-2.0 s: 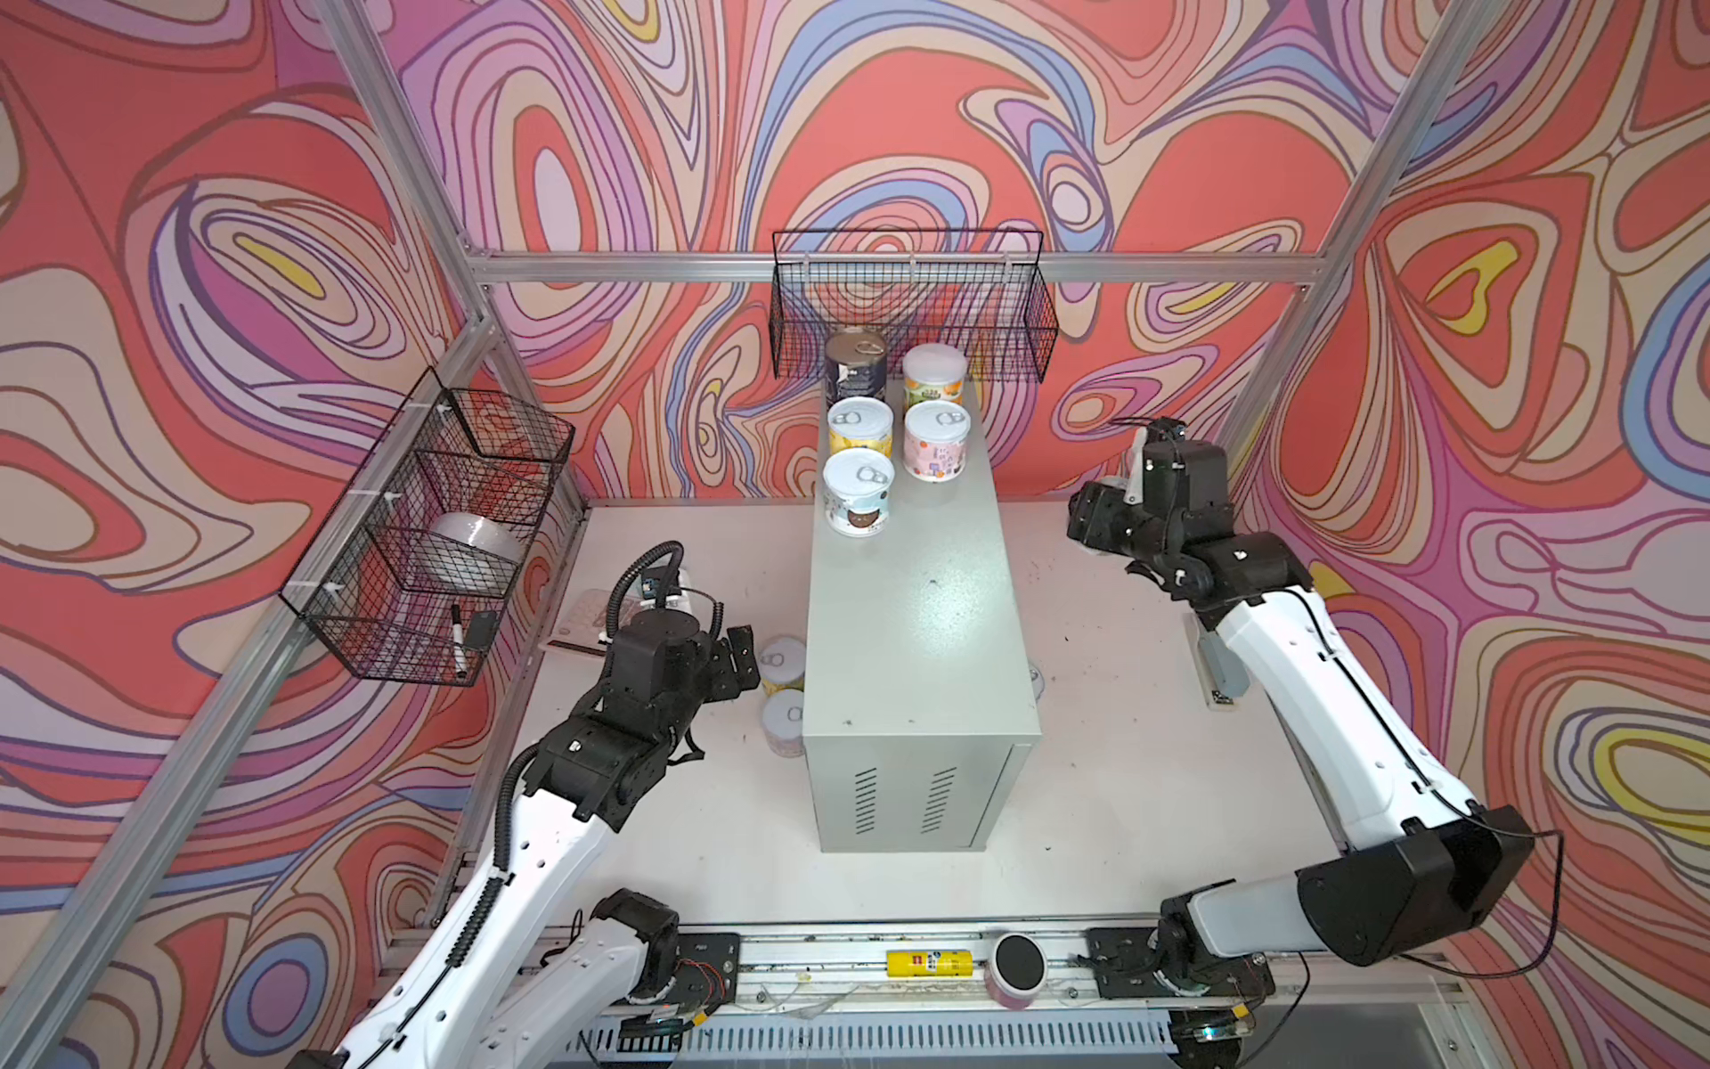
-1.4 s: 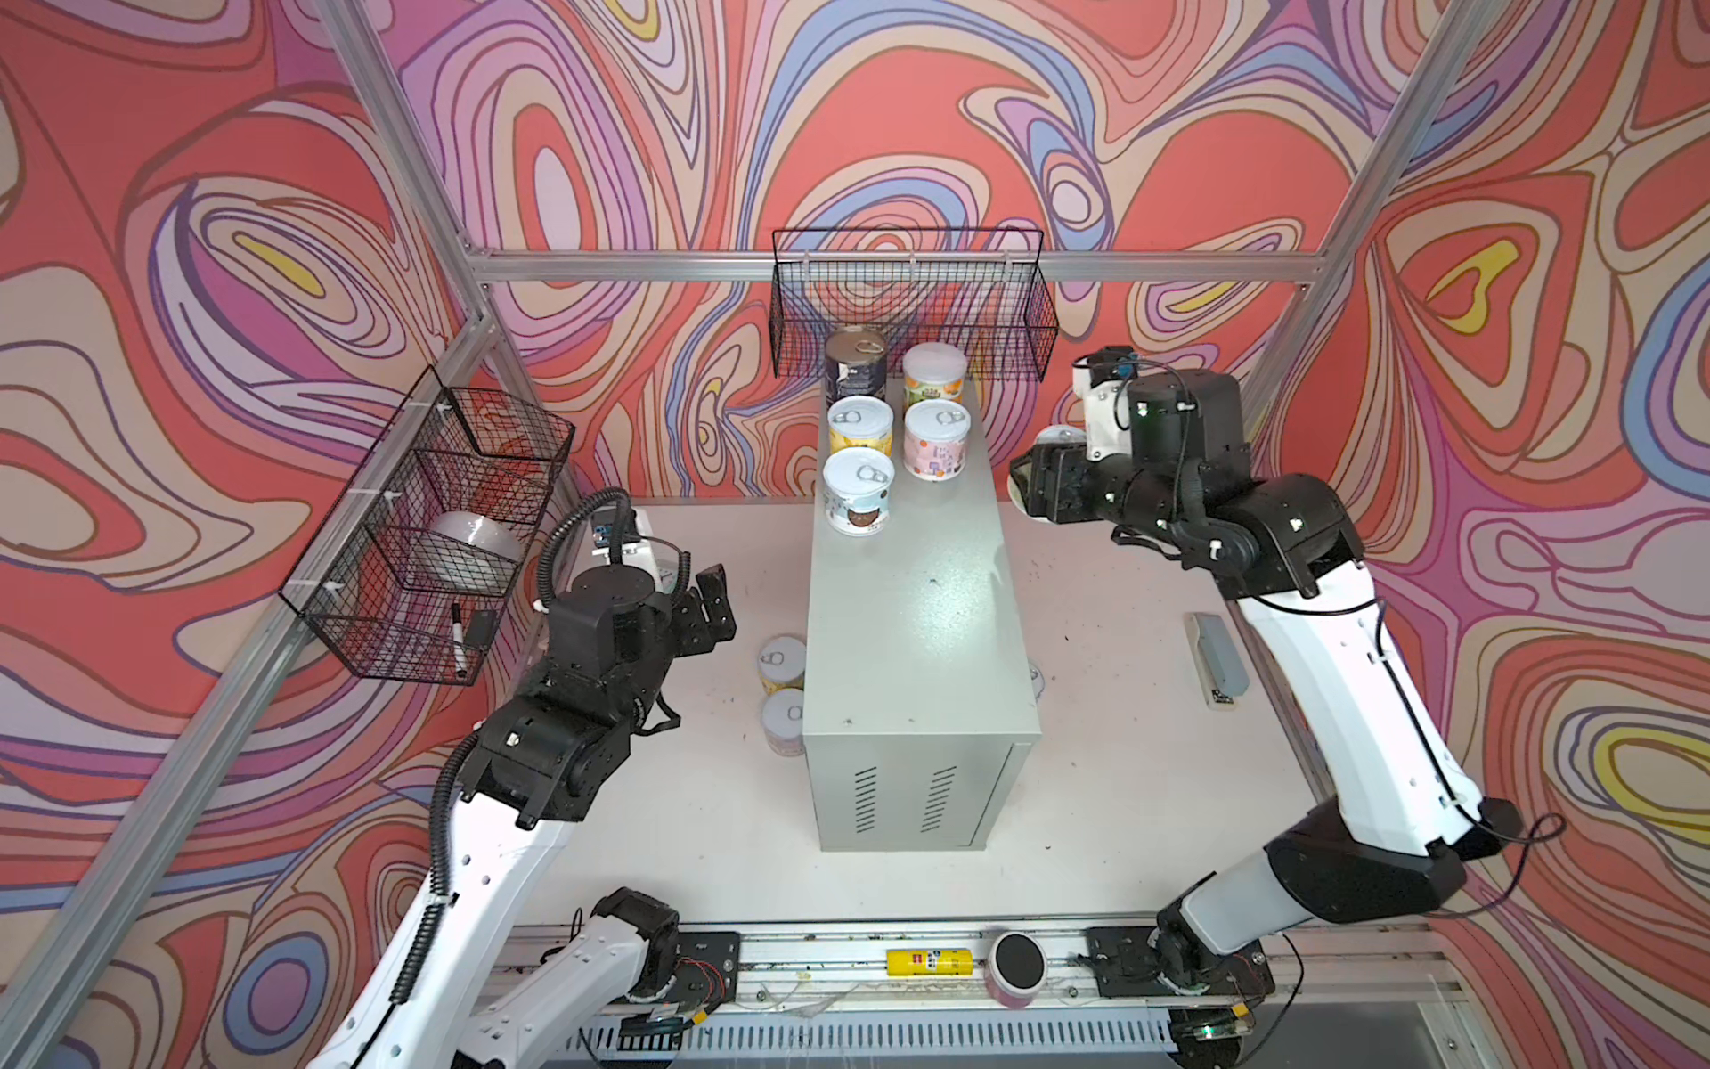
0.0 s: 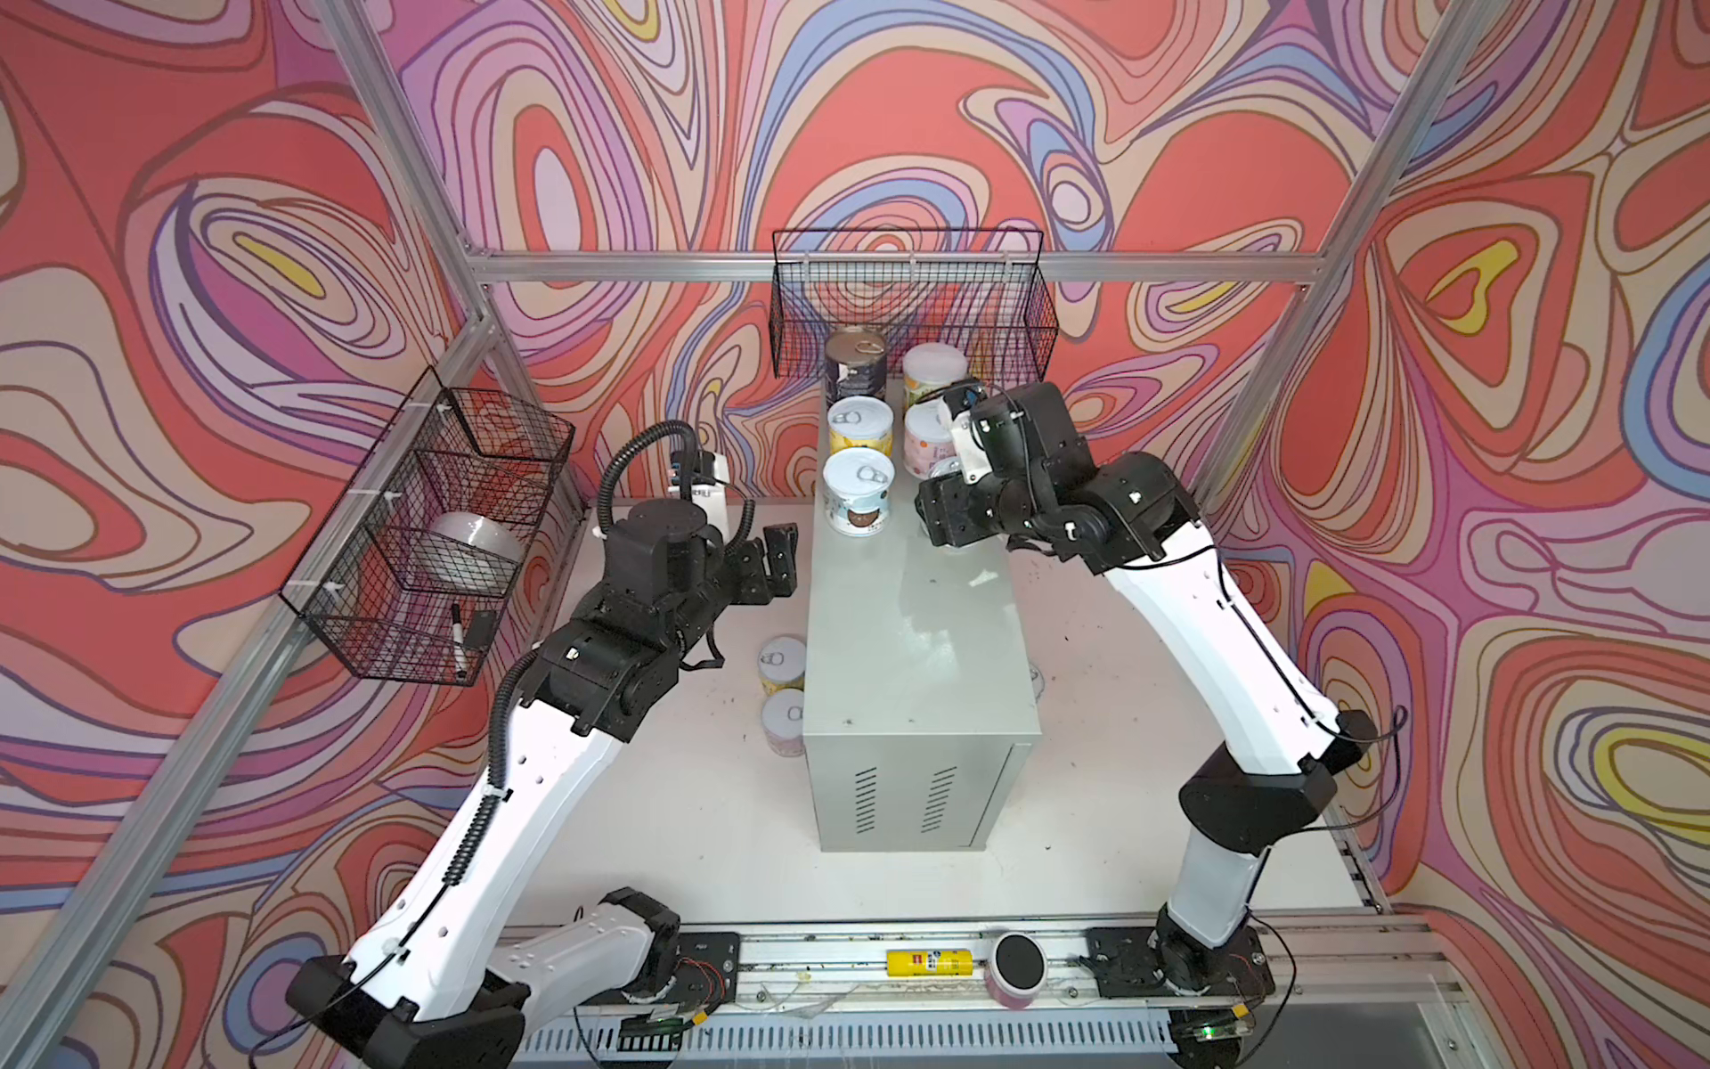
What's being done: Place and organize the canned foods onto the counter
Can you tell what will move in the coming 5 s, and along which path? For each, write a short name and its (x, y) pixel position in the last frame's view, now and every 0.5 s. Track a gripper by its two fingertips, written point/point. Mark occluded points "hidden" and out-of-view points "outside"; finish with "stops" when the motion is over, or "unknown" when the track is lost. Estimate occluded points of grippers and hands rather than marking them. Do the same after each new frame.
robot's left gripper: (722, 530)/(794, 530) (728, 527)/(798, 527) (741, 526)/(807, 526) (744, 523)/(810, 525) (753, 509)/(819, 512) (760, 508)/(825, 511) (765, 505)/(829, 508) (756, 507)/(823, 510) (702, 552)/(774, 550) (674, 651)/(751, 643) (705, 697)/(777, 690)
robot's right gripper: (920, 504)/(976, 486) (922, 479)/(994, 458) (993, 480)/(1025, 469) (979, 534)/(999, 527) (957, 529)/(979, 521) (947, 526)/(971, 518) (952, 522)/(978, 514) (959, 514)/(988, 506) (1045, 532)/(1100, 524) (1033, 598)/(1090, 595) (1053, 649)/(1095, 665)

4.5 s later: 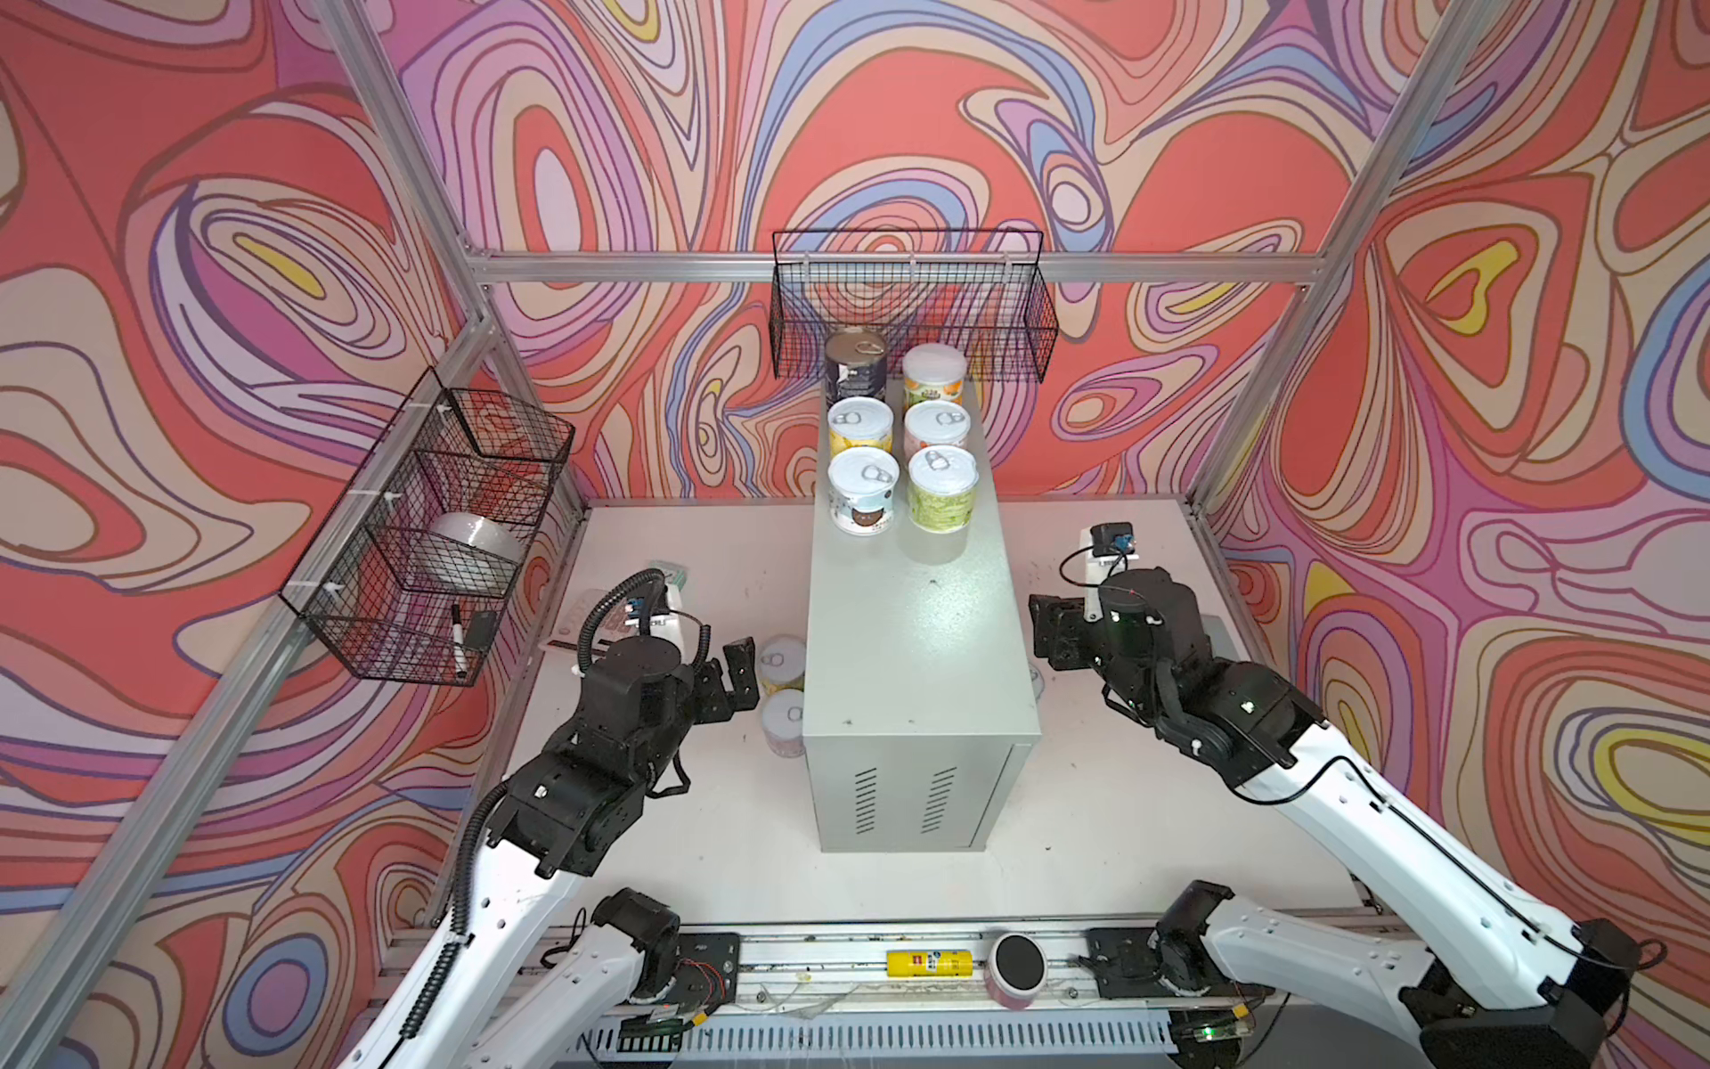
robot's left gripper: (674, 651)/(751, 643) (705, 697)/(777, 690) (722, 720)/(794, 715) (724, 736)/(794, 731) (742, 745)/(810, 745) (748, 734)/(813, 732) (749, 732)/(810, 729) (748, 721)/(808, 713) (751, 724)/(808, 716) (759, 712)/(804, 705) (732, 721)/(781, 713)
robot's right gripper: (1033, 598)/(1090, 595) (1053, 649)/(1095, 665) (1041, 657)/(1081, 676) (1040, 660)/(1079, 678) (1037, 662)/(1076, 680) (1036, 655)/(1074, 674) (1036, 647)/(1072, 666) (1026, 648)/(1061, 667) stops

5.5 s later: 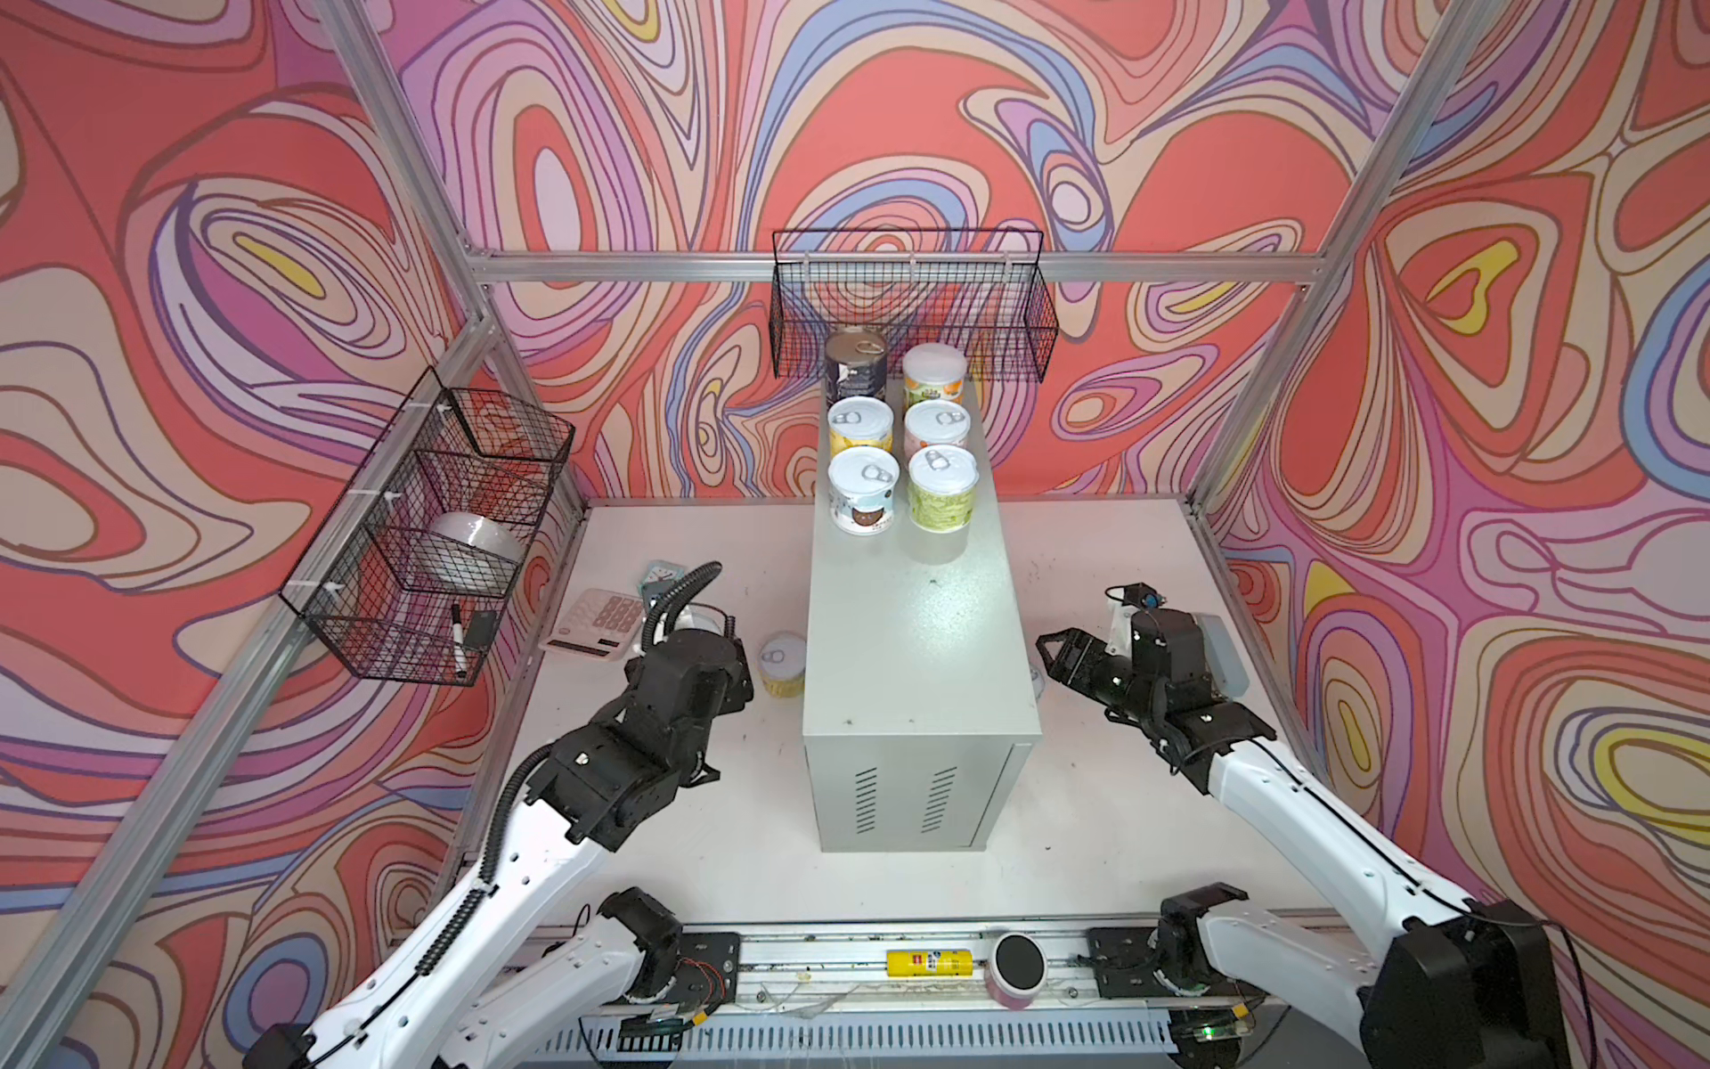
pink-label can: (703, 644) (697, 569) (725, 529) (800, 519) (839, 540) hidden hidden hidden (855, 553) stops
robot's left gripper: (672, 650)/(732, 639) (672, 577)/(739, 579) (707, 521)/(776, 529) (783, 513)/(849, 533) (823, 537)/(884, 561) (836, 542)/(896, 568) (833, 539)/(893, 564) (828, 527)/(909, 558) (787, 485)/(877, 515) (690, 571)/(779, 588) (714, 561)/(797, 574)
robot's right gripper: (1039, 640)/(1073, 657) (1049, 637)/(1085, 654) (1057, 633)/(1095, 651) (1060, 629)/(1099, 647) (1061, 631)/(1099, 647) (1061, 632)/(1100, 649) (1061, 634)/(1100, 651) (1061, 635)/(1100, 651) (1062, 626)/(1101, 642) (1067, 612)/(1106, 628) (1070, 614)/(1109, 631)

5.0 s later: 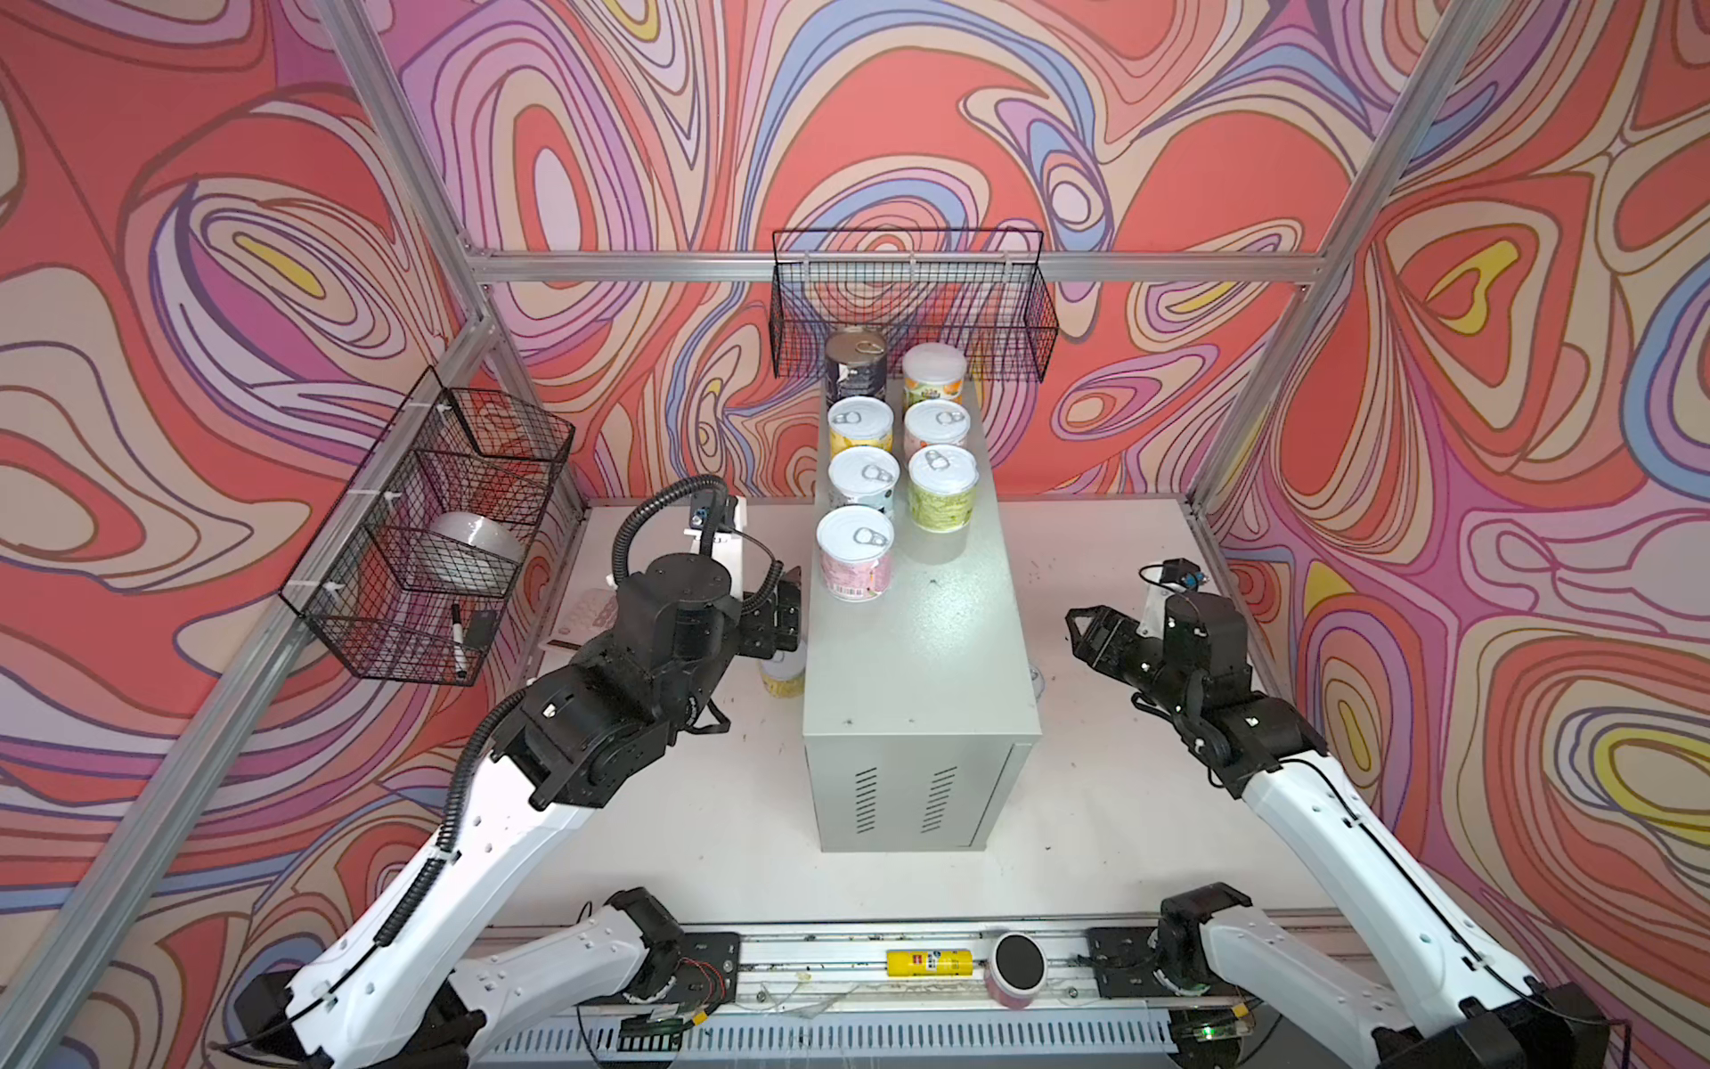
robot's left gripper: (715, 559)/(798, 572) (745, 553)/(823, 567) (735, 551)/(816, 564) (684, 618)/(764, 624) (696, 676)/(768, 679) (711, 689)/(777, 683) (720, 683)/(783, 675) stops
robot's right gripper: (1070, 614)/(1109, 631) (1069, 614)/(1108, 631) (1069, 614)/(1108, 631) (1062, 648)/(1101, 661) (1033, 715)/(1072, 727) (1001, 747)/(1046, 753) (989, 735)/(1032, 742) (986, 739)/(1028, 746) (994, 731)/(1037, 741) (1011, 719)/(1060, 735) (1007, 718)/(1060, 729)

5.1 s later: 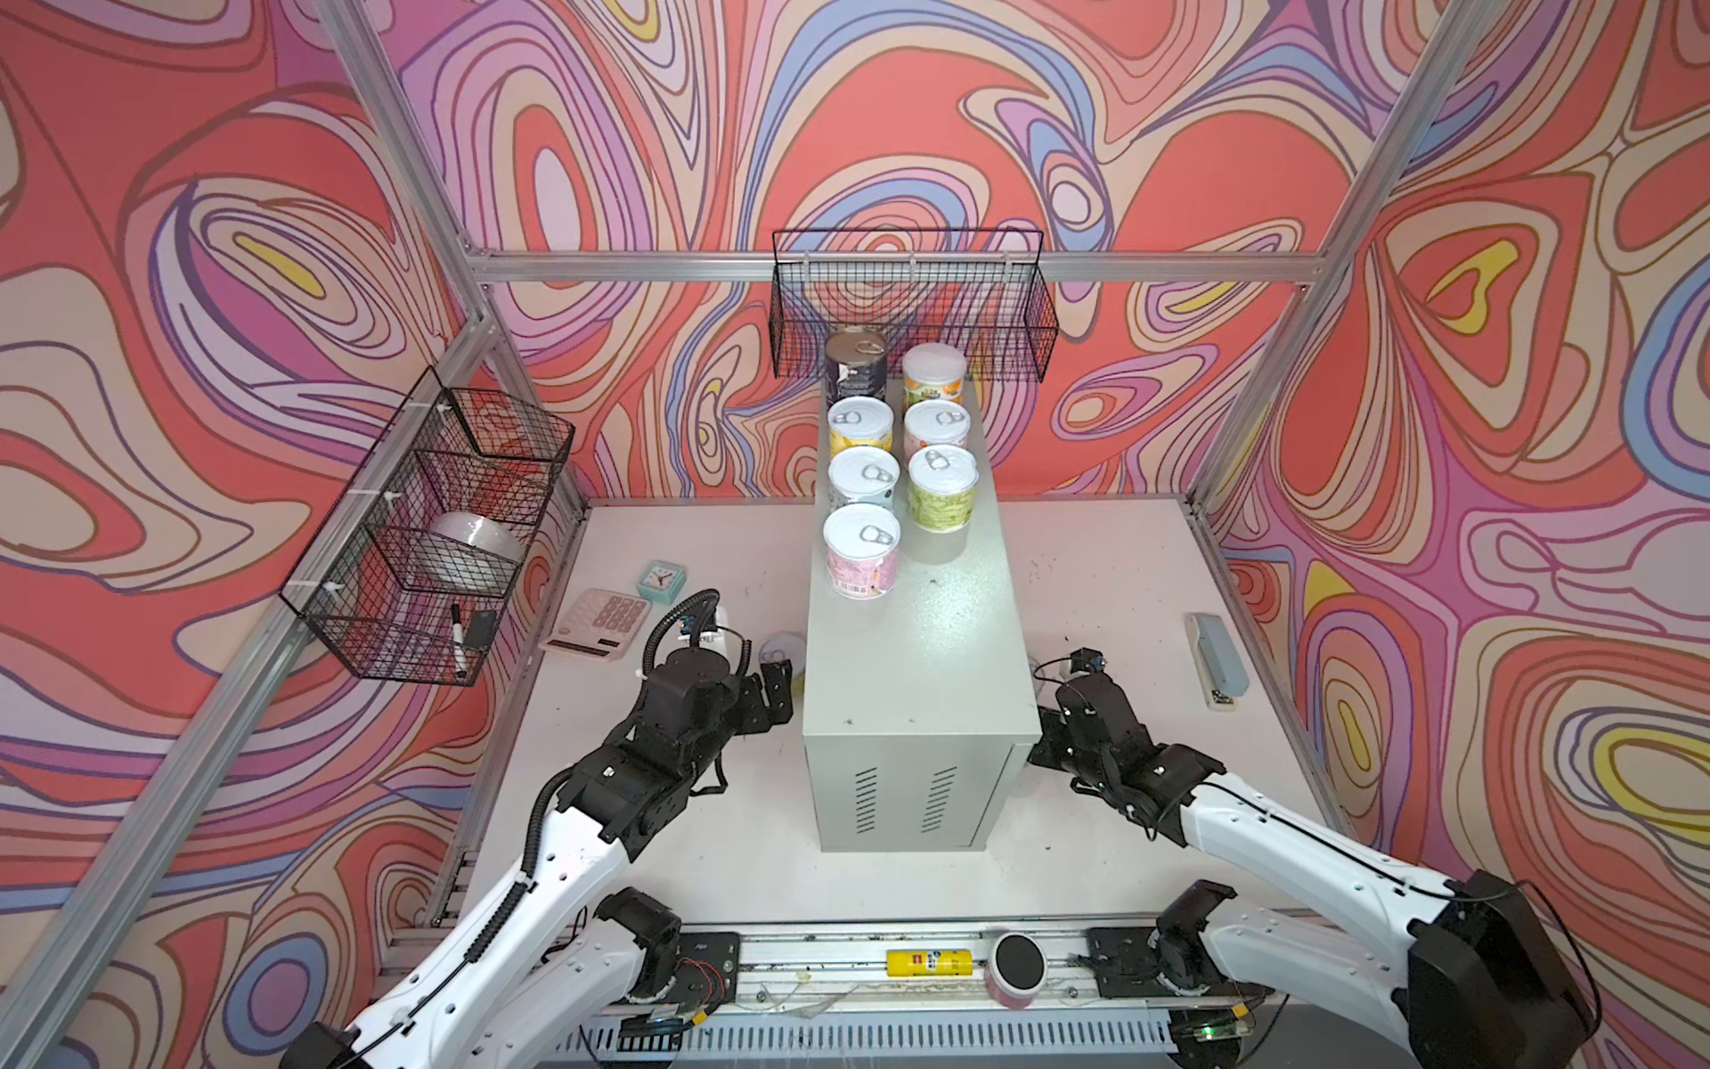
light blue can: hidden hidden hidden hidden hidden hidden (1071, 669) (1109, 570) (1069, 535) (992, 551) (963, 559)
robot's right gripper: (1005, 718)/(1057, 729) (991, 724)/(1041, 733) (989, 715)/(1039, 726) (997, 717)/(1048, 728) (1008, 718)/(1053, 728) (1028, 726)/(1075, 736) (1059, 643)/(1114, 650) (1100, 556)/(1165, 556) (1030, 512)/(1089, 502) (948, 548)/(1001, 529) (919, 558)/(972, 537)

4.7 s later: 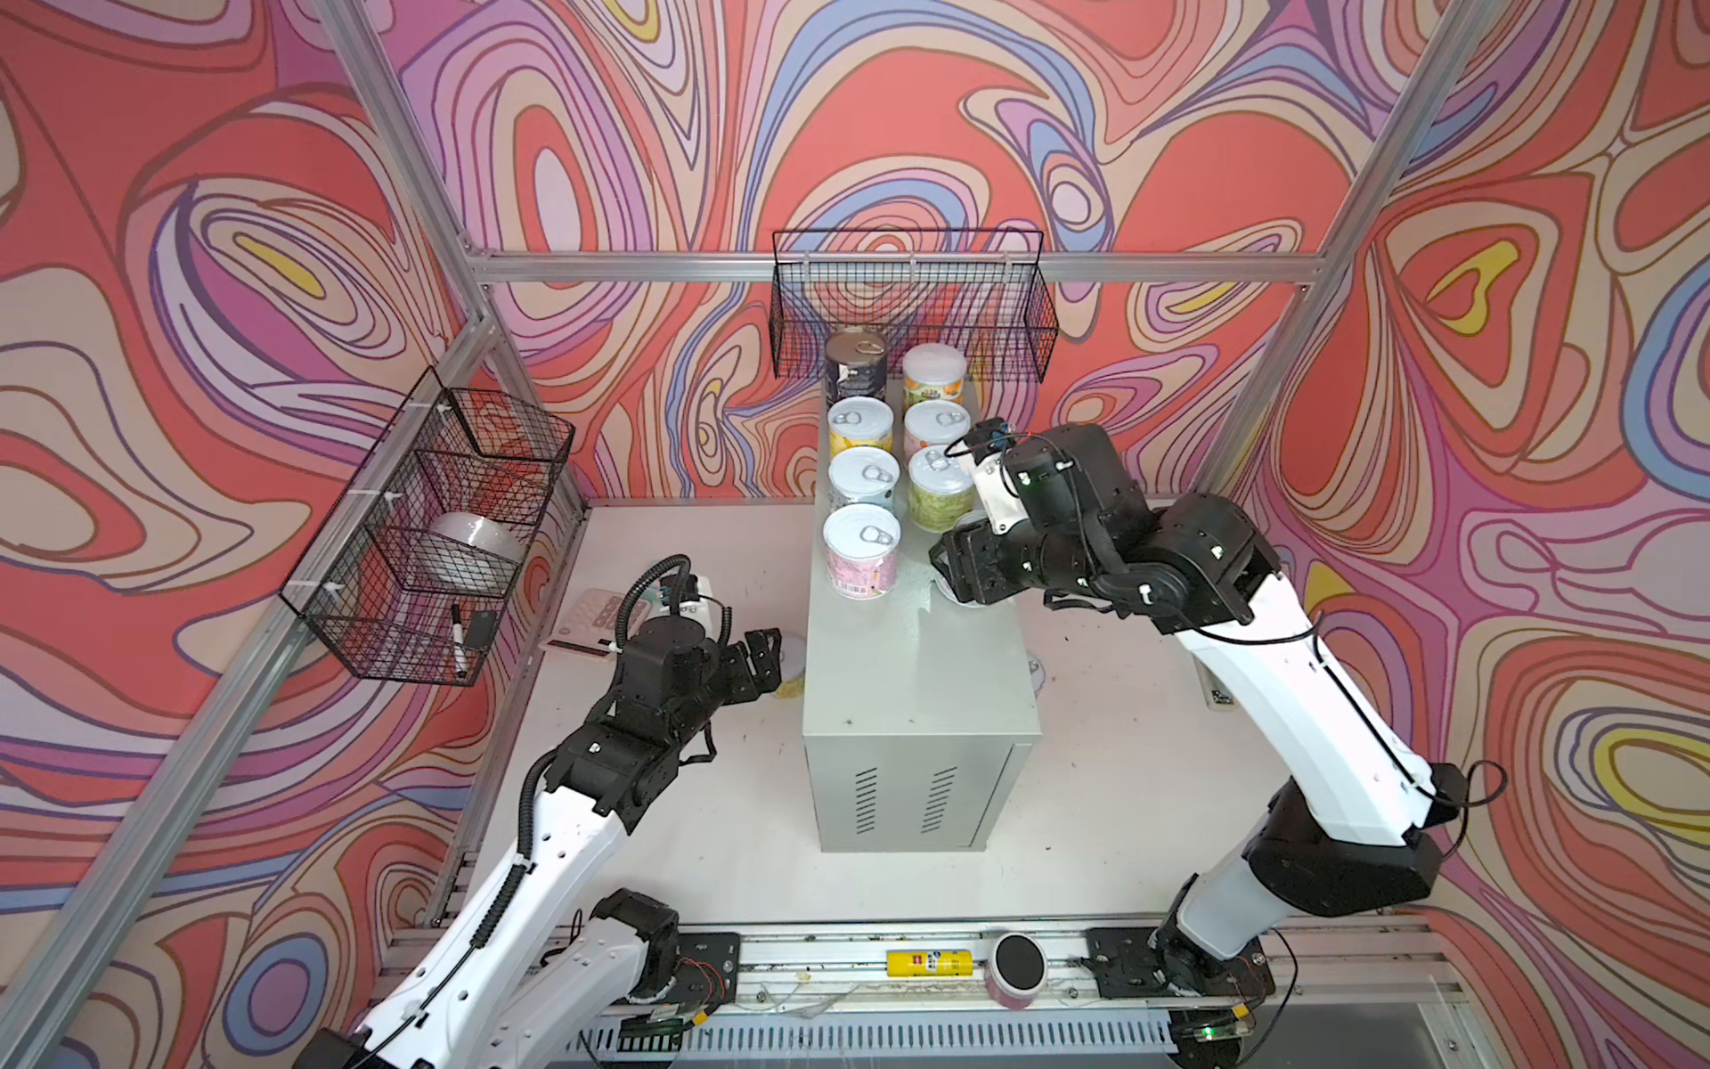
robot's left gripper: (718, 644)/(777, 634) (718, 644)/(777, 634) (715, 642)/(774, 632) (696, 626)/(759, 617) (690, 577)/(755, 573) (719, 569)/(780, 566) (729, 566)/(788, 563) (686, 601)/(758, 593) (651, 633)/(715, 610) (657, 646)/(718, 622) (684, 671)/(739, 649)
robot's right gripper: (935, 555)/(988, 535) (922, 556)/(975, 534) (913, 555)/(979, 528) (960, 552)/(1020, 526) (993, 594)/(1025, 582) (981, 579)/(1012, 568) (963, 584)/(992, 573) (1033, 553)/(1074, 540) (1121, 535)/(1174, 538) (1106, 554)/(1156, 573) (1059, 618)/(1109, 638)

